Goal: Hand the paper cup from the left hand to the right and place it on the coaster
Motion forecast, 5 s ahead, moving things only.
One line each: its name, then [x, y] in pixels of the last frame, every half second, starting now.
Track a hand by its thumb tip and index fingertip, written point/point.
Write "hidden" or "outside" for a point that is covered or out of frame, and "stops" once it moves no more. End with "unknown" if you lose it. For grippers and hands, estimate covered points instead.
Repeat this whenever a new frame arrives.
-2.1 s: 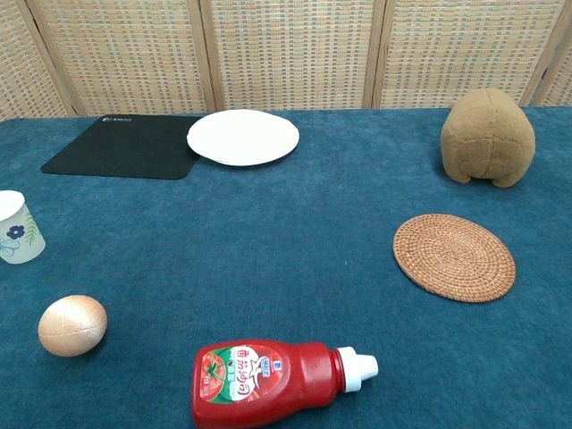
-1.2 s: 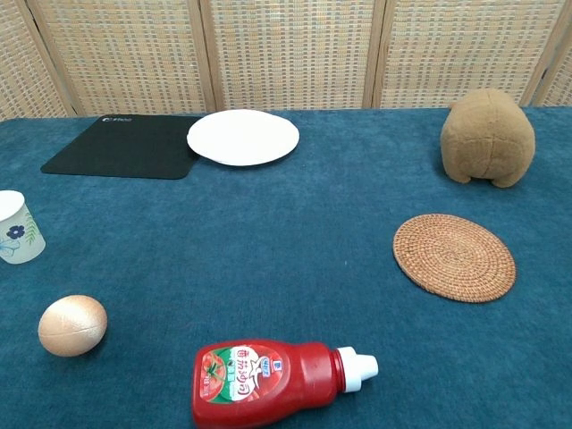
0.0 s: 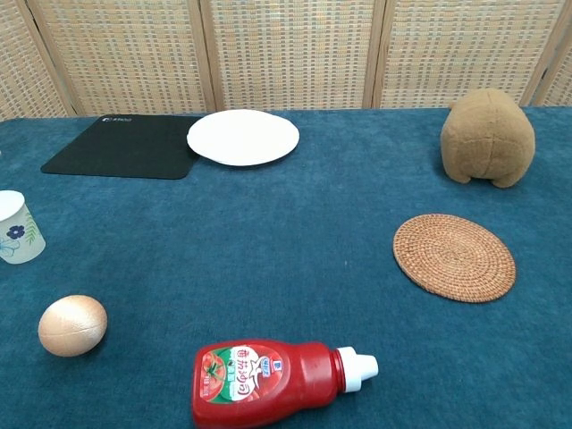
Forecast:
white floral paper cup: [13, 227] [13, 227] [9, 230] [5, 231] [20, 214] [116, 168] [246, 167] [309, 201] [307, 216] stops
left robot hand: outside [0, 246]/[34, 175] [0, 245]/[30, 215] [0, 245]/[21, 217] [12, 227]/[35, 197] [104, 181]/[137, 147] [235, 180]/[262, 143] [295, 216]/[325, 175] [272, 229]/[328, 165] [221, 182]/[277, 103] [56, 158]/[113, 51]

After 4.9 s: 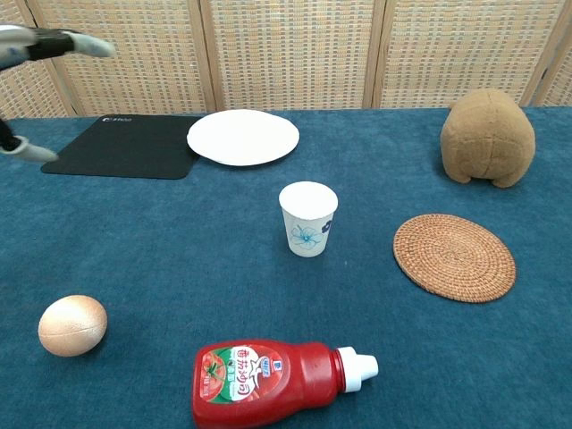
white floral paper cup: [307, 218] [307, 218] [307, 218] [307, 218] [307, 218] [307, 218] [310, 219] [317, 210] [418, 191] [466, 202] [468, 219]
right robot hand: outside outside [561, 185]/[506, 63] [377, 189]/[329, 108] [315, 227]/[272, 161] [314, 235]/[277, 175] [317, 242]/[291, 195] [324, 234]/[300, 190] [423, 214]/[400, 171] [469, 224]/[448, 180] [472, 241]/[450, 195]

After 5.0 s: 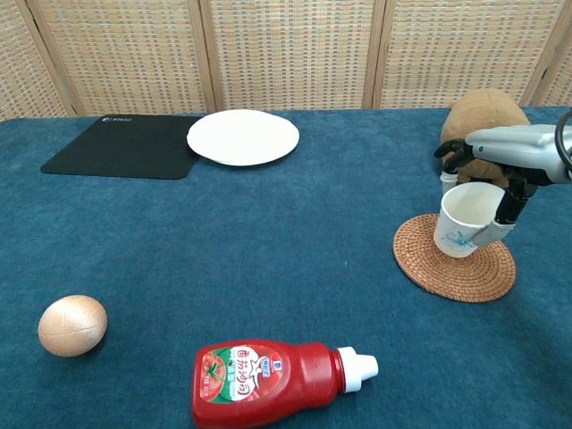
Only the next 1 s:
right robot hand: [472, 241]/[450, 195] [482, 242]/[431, 160] [570, 219]/[530, 134]

